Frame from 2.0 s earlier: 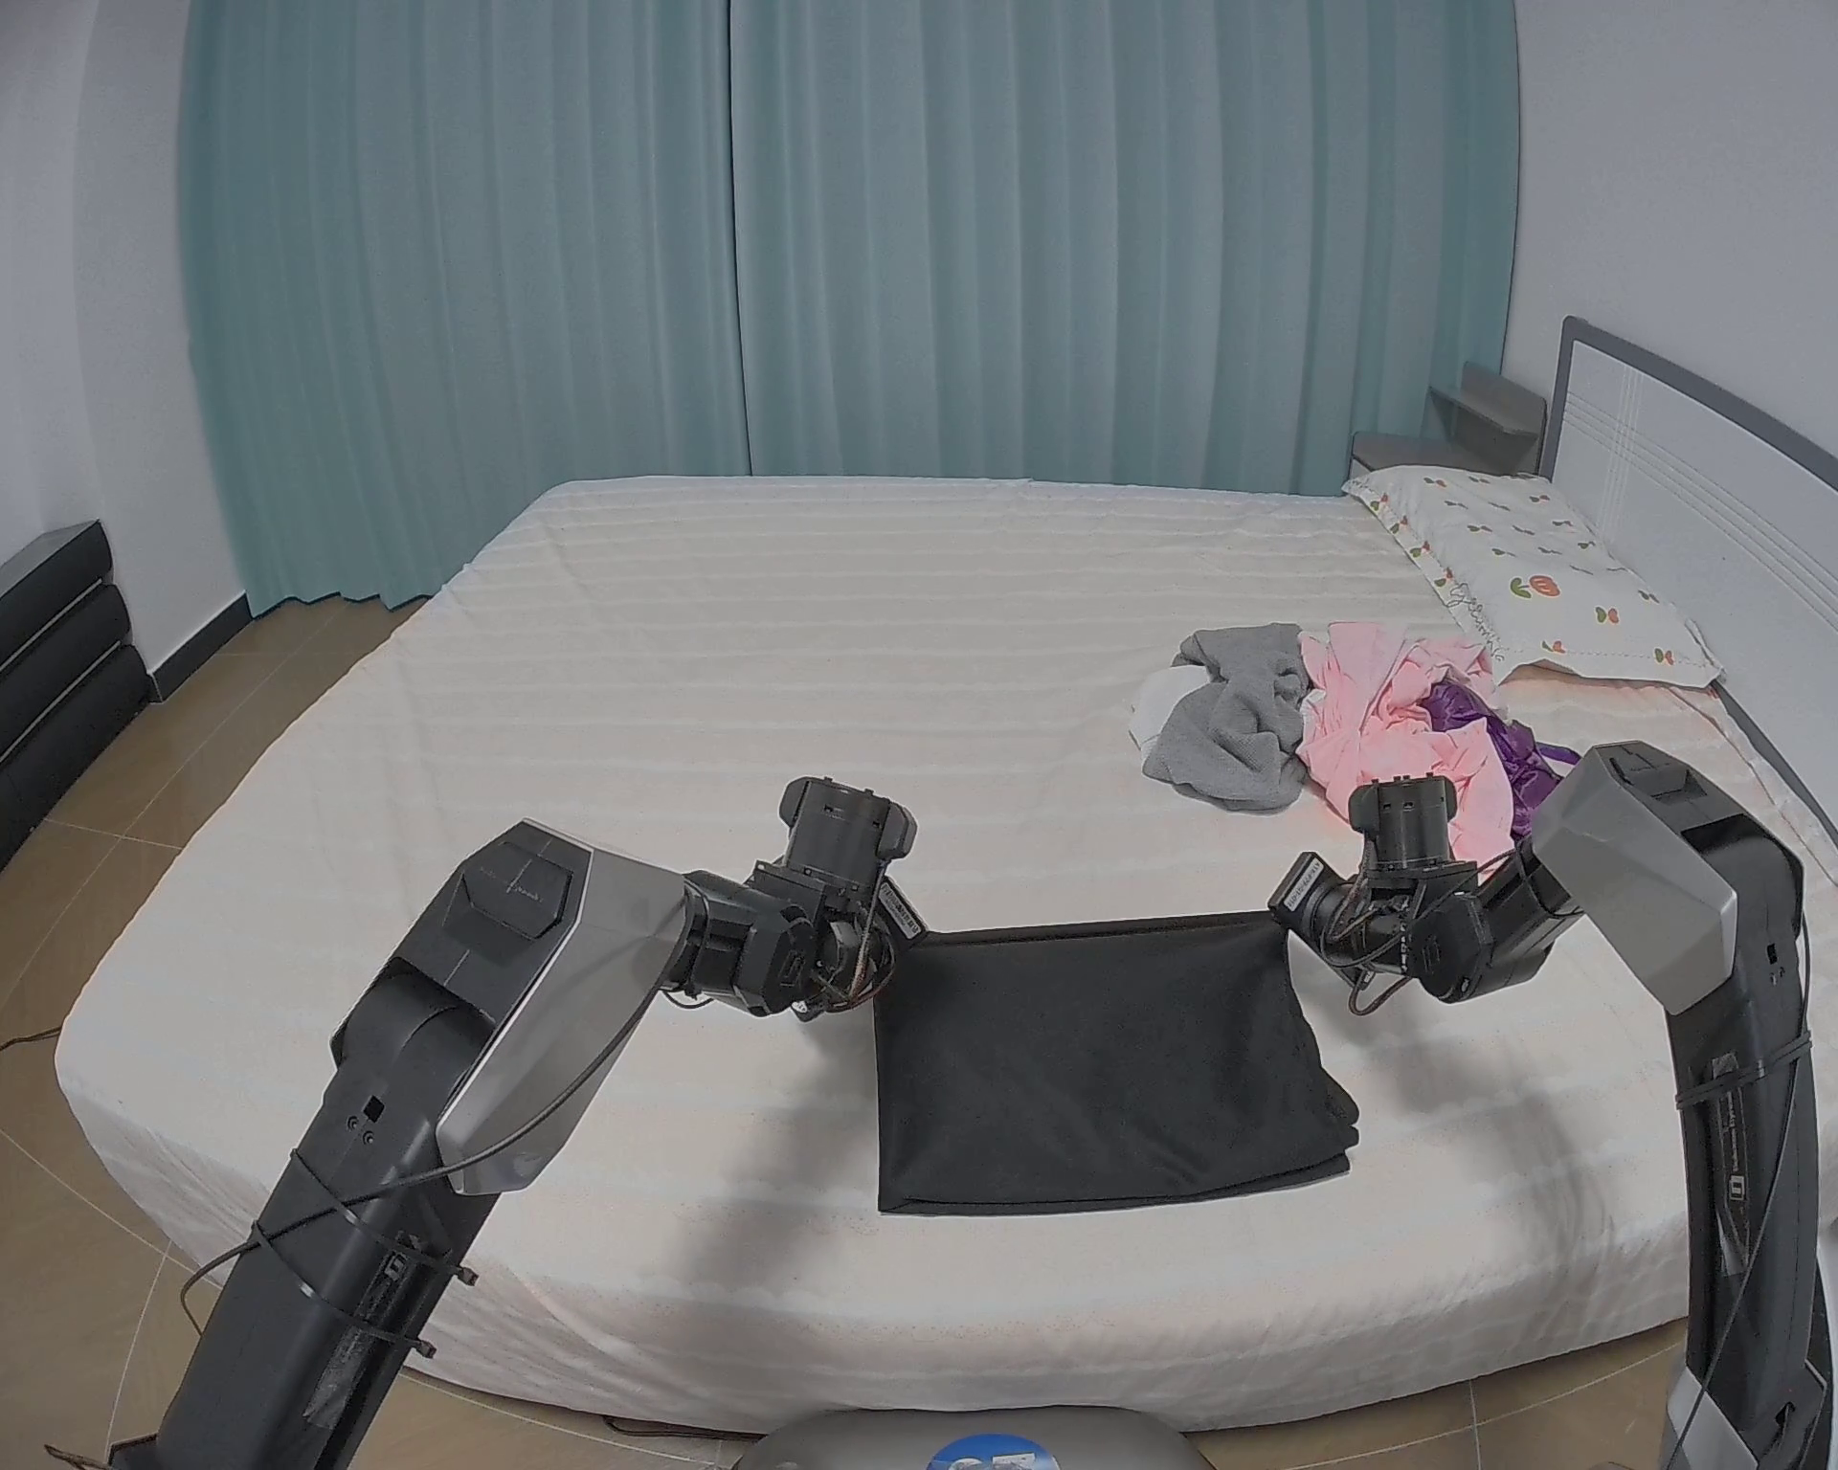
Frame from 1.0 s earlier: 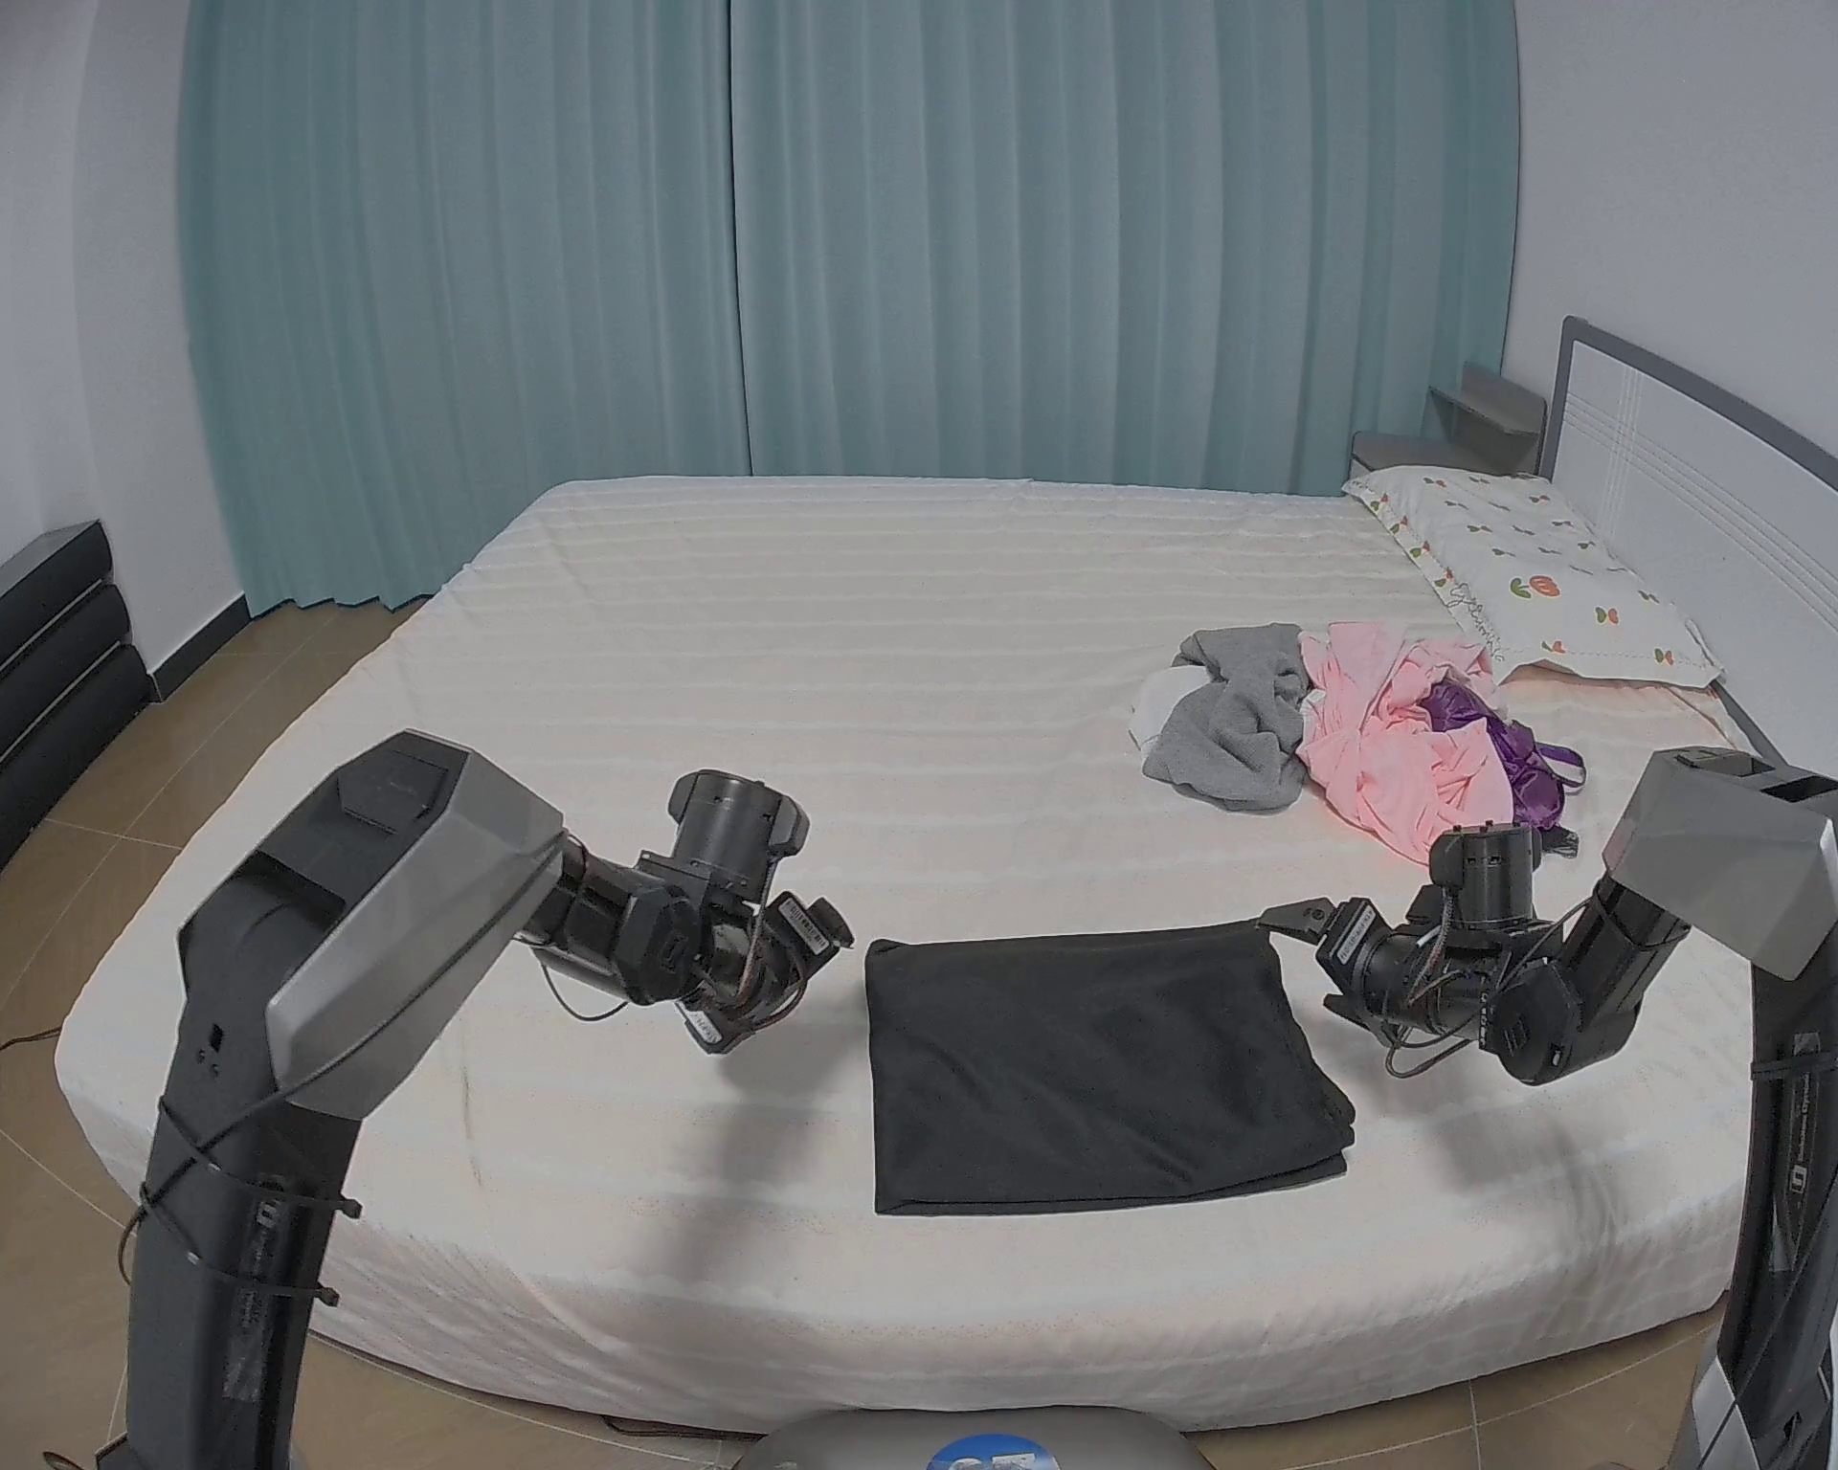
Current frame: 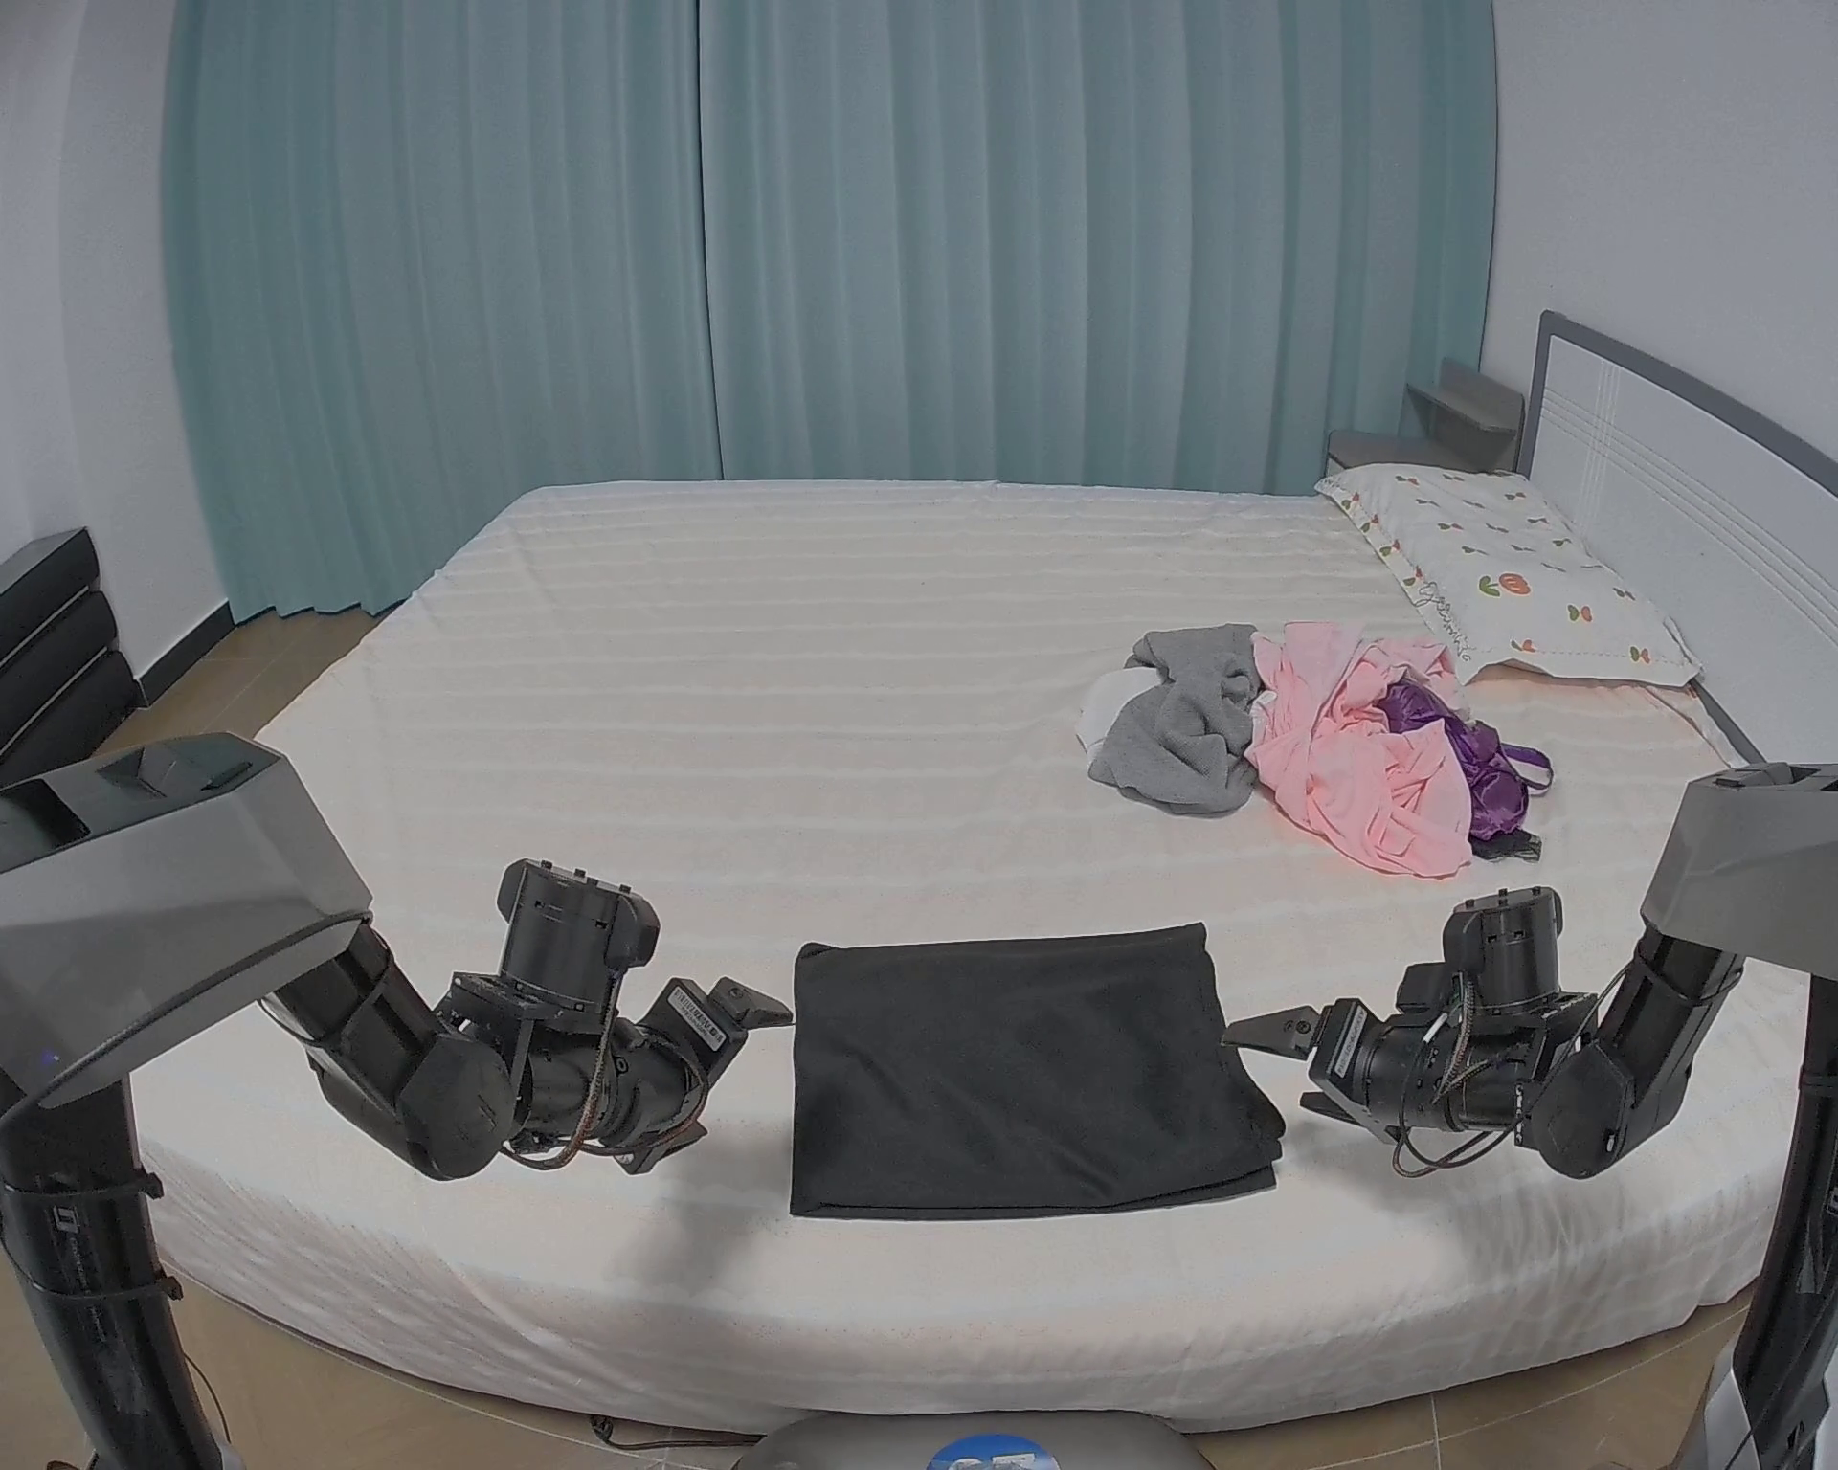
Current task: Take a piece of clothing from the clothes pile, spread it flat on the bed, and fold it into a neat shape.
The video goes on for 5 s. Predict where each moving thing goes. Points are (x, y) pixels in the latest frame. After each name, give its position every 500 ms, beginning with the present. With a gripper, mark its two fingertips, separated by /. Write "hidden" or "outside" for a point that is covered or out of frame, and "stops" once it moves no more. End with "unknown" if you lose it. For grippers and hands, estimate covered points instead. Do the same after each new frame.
robot's right gripper: (1230, 1036)/(1305, 1098) (1200, 1075)/(1278, 1124) (1265, 1130)/(1269, 1132) (1289, 1137)/(1294, 1139) (1258, 1121)/(1319, 1144) (1257, 1142)/(1286, 1152) (1278, 1151)/(1283, 1153) (1241, 1122)/(1322, 1152) (1226, 1004)/(1303, 1058) (1193, 905)/(1265, 972) (1177, 912)/(1231, 961)

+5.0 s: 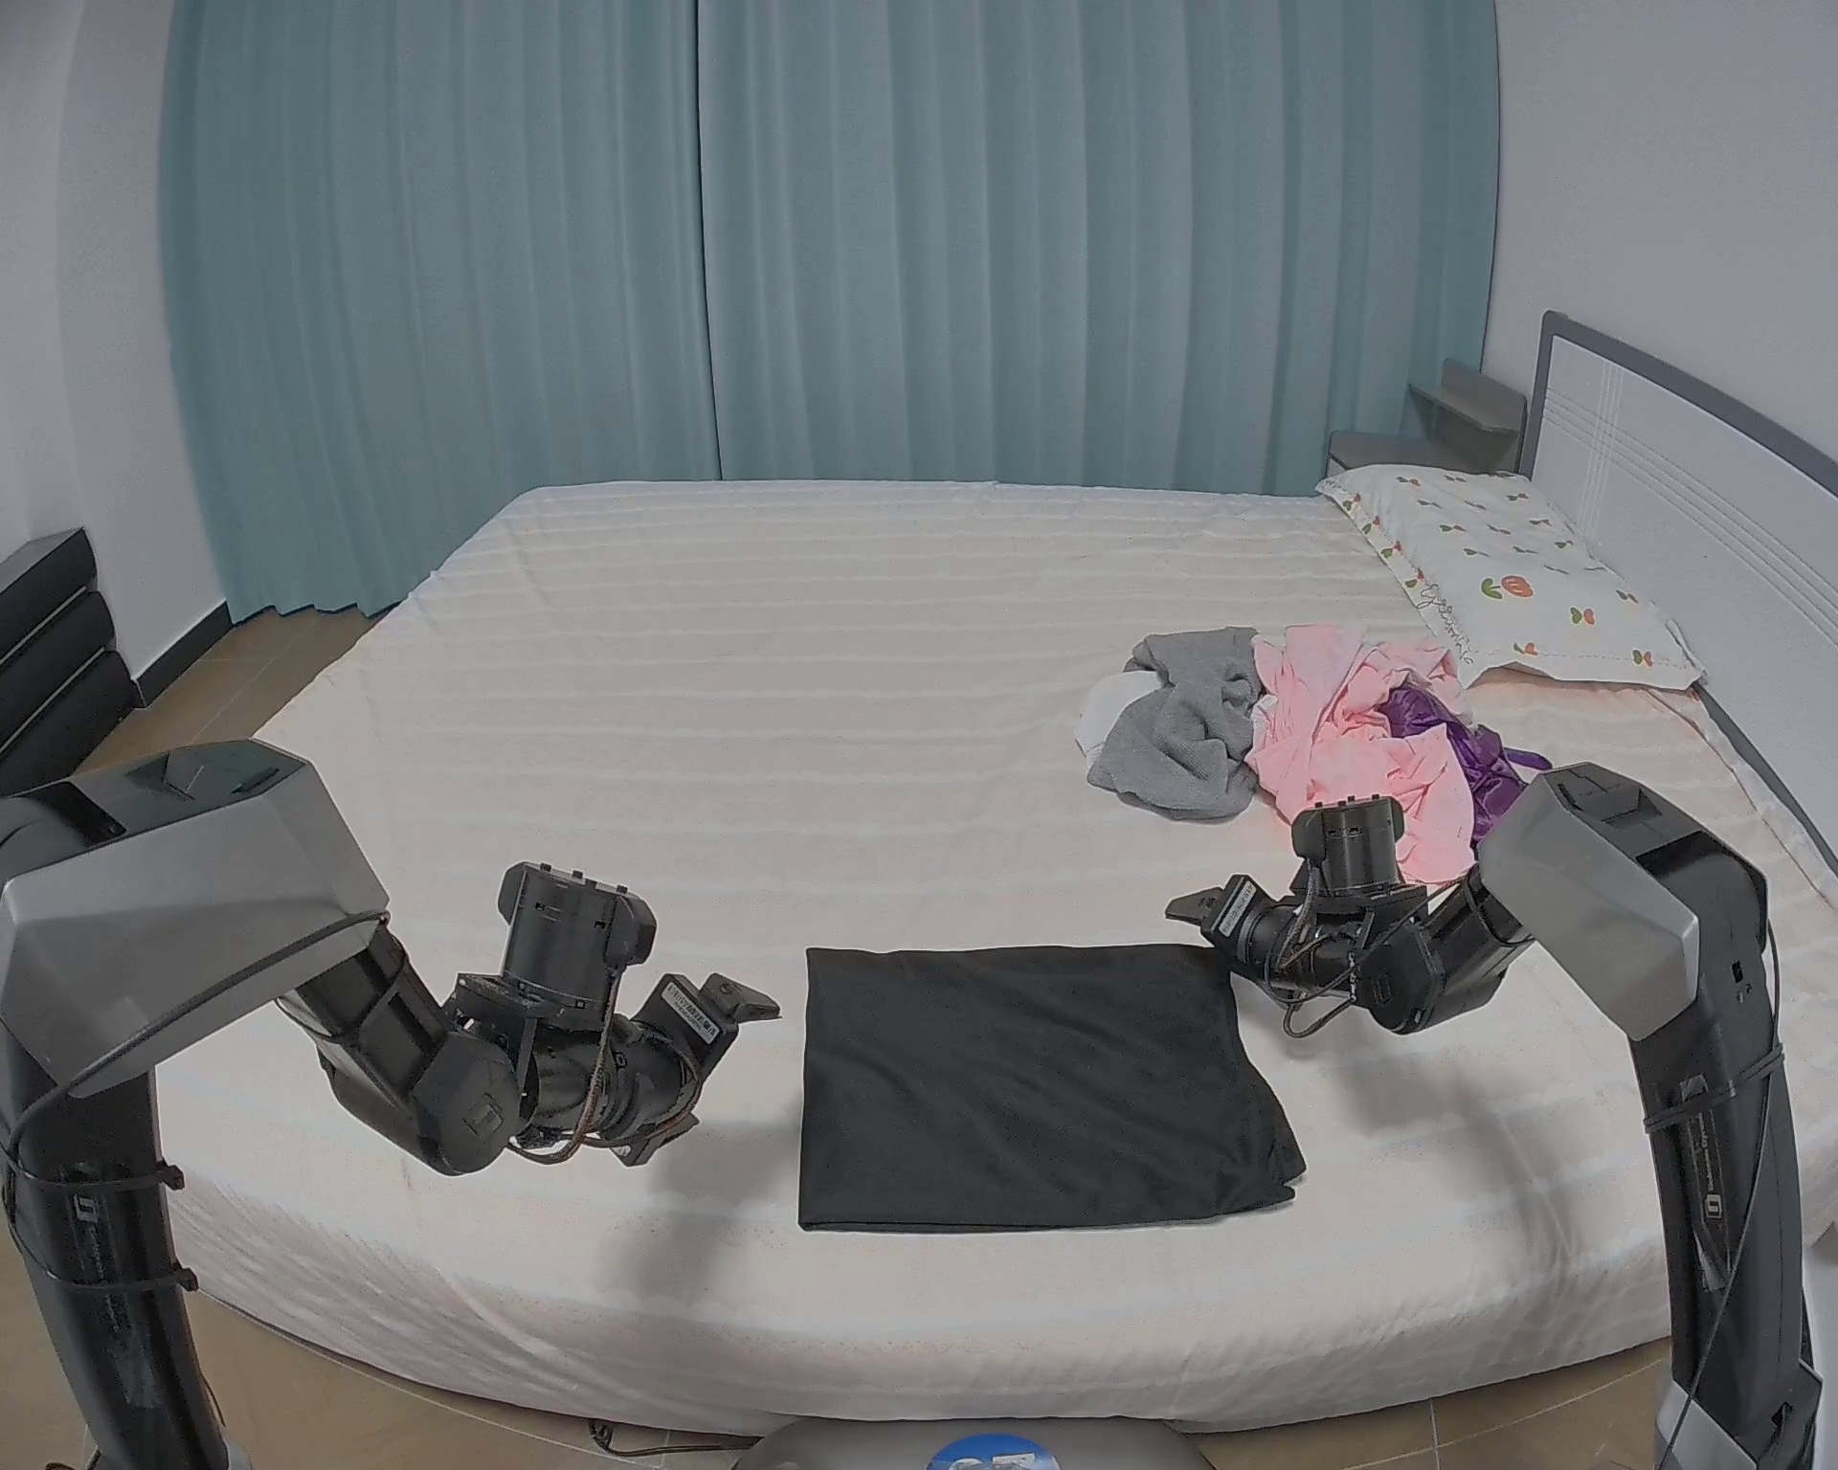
robot's left gripper: (693, 1112)/(770, 1007) (692, 1111)/(769, 1006) (692, 1112)/(769, 1007) (700, 1085)/(785, 992) (767, 1054)/(870, 996) (792, 1059)/(894, 1005) (847, 1036)/(853, 1033) (842, 1036)/(848, 1032) (831, 1031)/(838, 1027) (809, 1025)/(815, 1021) (779, 1016)/(785, 1012)
robot's right gripper: (1177, 912)/(1231, 961) (1229, 927)/(1232, 931) (1217, 904)/(1263, 956) (1264, 937)/(1322, 1021) (1293, 972)/(1341, 1066) (1287, 985)/(1334, 1078) (1287, 987)/(1334, 1081) stops

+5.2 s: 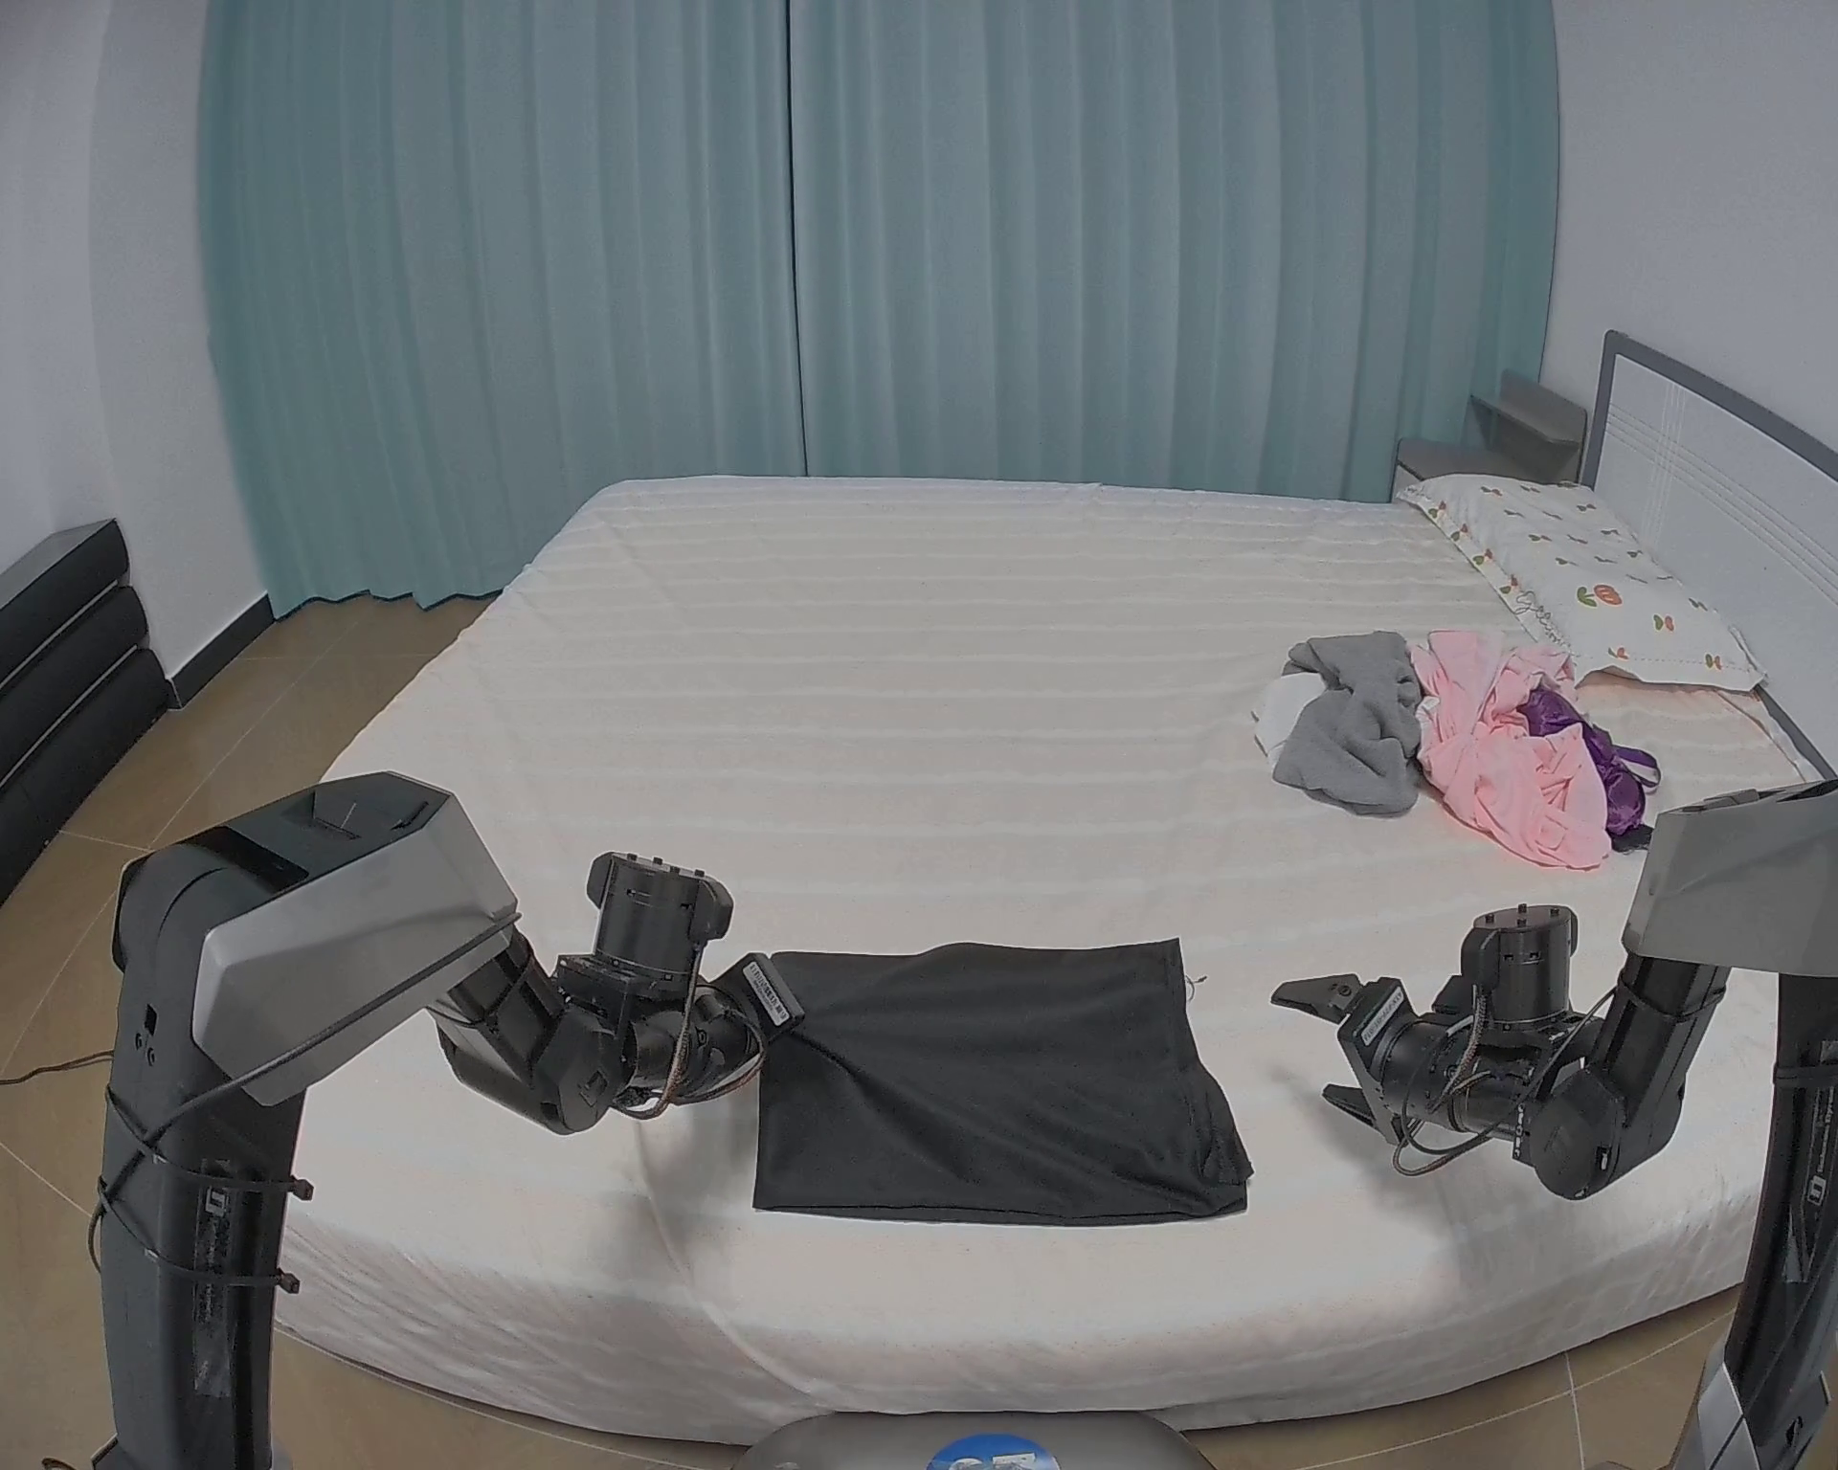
robot's left gripper: (770, 1017)/(776, 1013) (747, 1022)/(753, 1017) (751, 1036)/(759, 1030) (708, 1063)/(800, 985) (670, 970)/(745, 863) (427, 755)/(500, 619) (164, 700)/(240, 575) outside outside outside outside/(76, 1183)
robot's right gripper: (1280, 997)/(1328, 1090) (1280, 997)/(1328, 1090) (1279, 998)/(1328, 1091) (1279, 998)/(1328, 1090) (1296, 967)/(1345, 1060) (1415, 801)/(1482, 877) (1608, 801)/(1685, 830) (1804, 965)/outside outside outside (1827, 1169)/outside

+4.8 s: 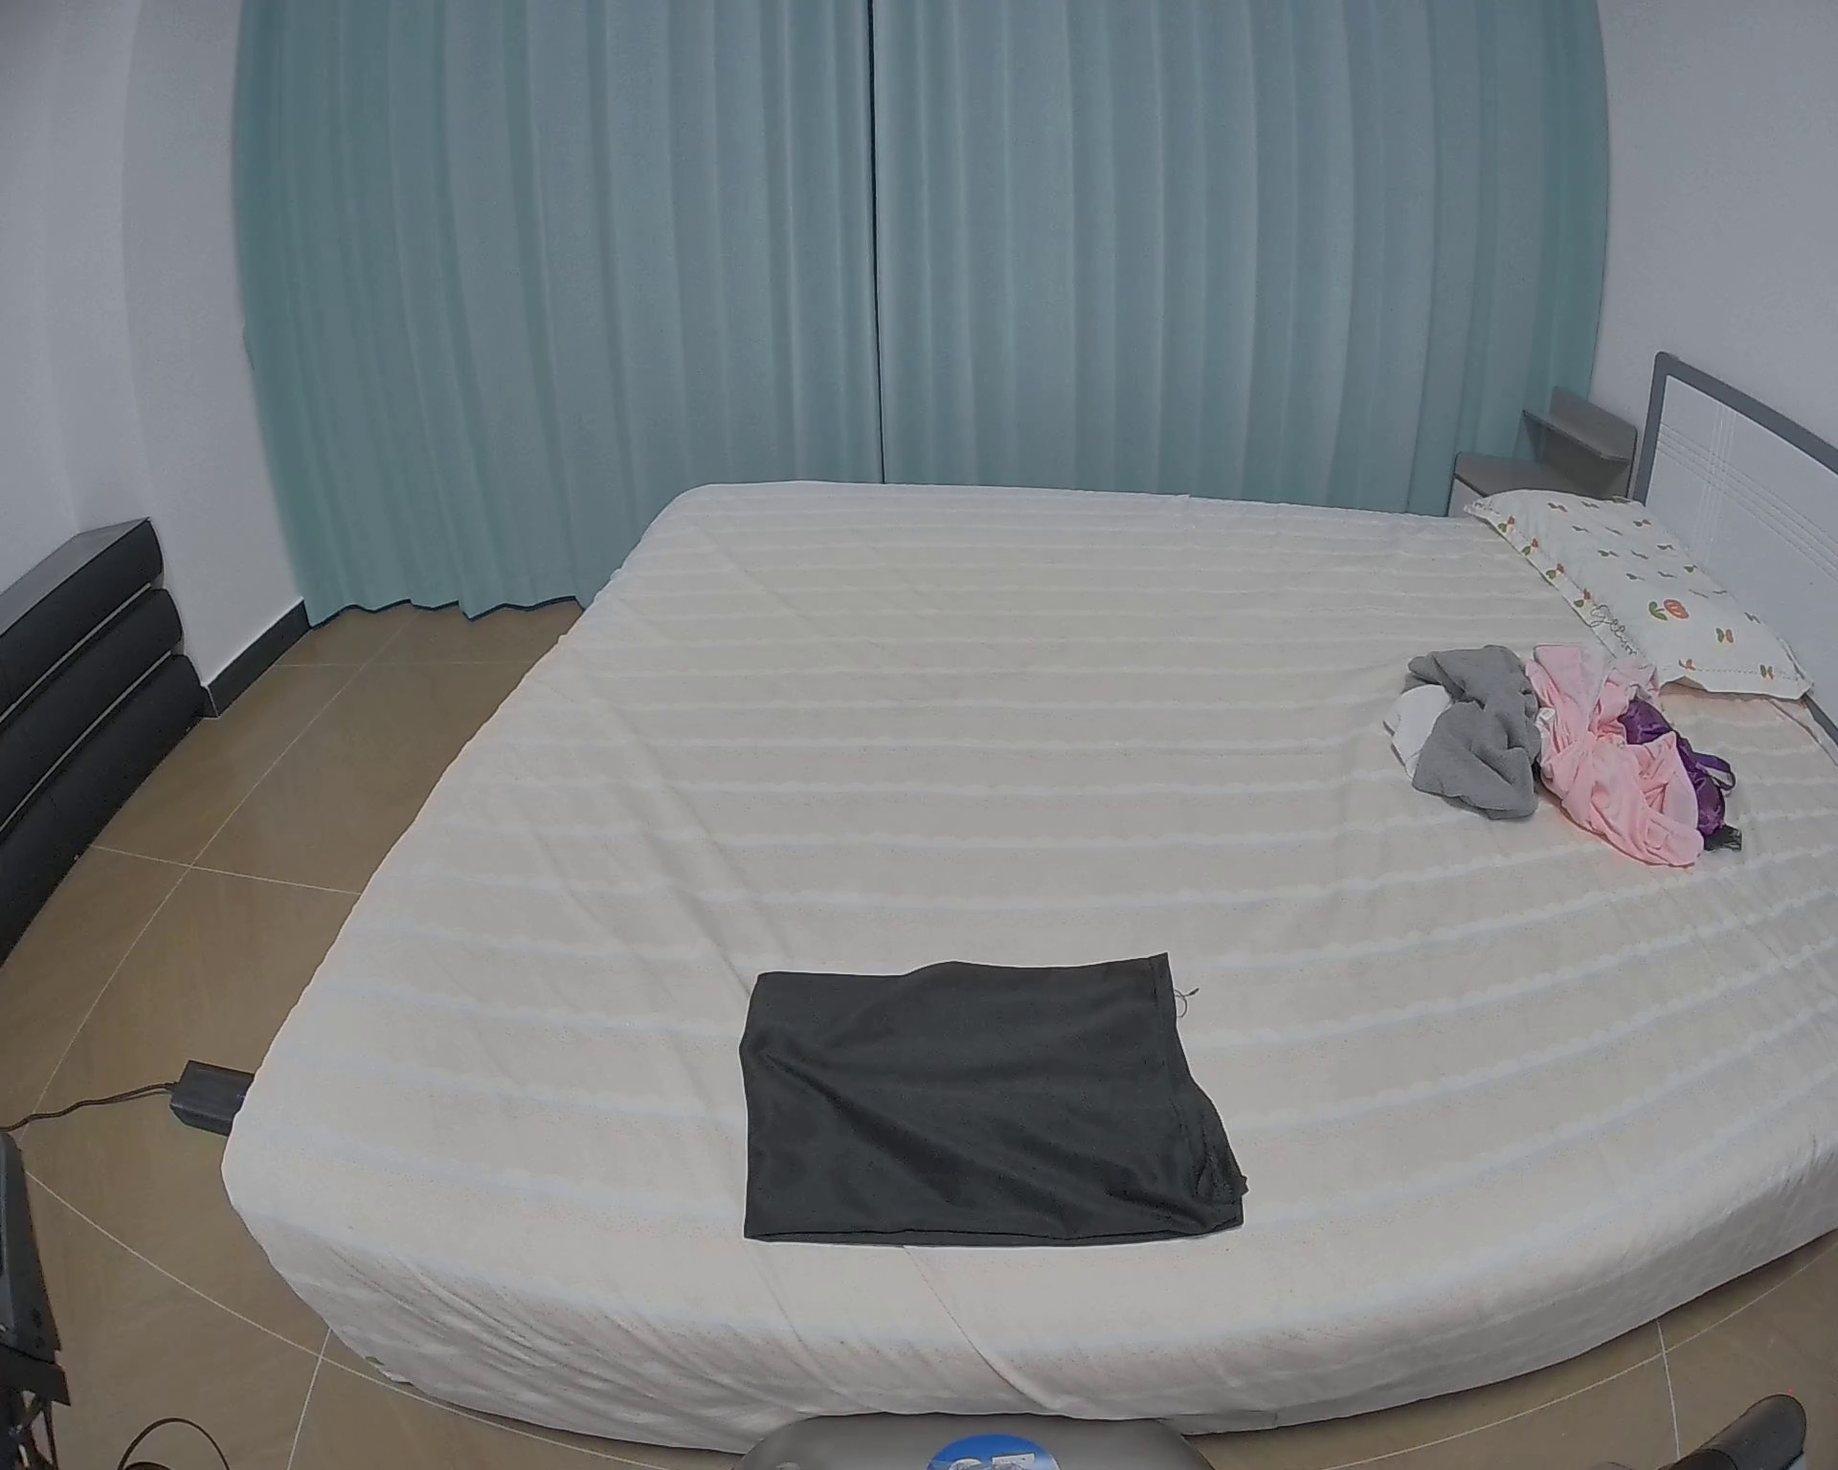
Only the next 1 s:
robot's left gripper: outside/(3, 1132) (52, 1191)/(175, 1258) (96, 1226)/(226, 1302)
robot's right gripper: outside (1728, 1239)/(1834, 1141) (1719, 1243)/(1817, 1172)

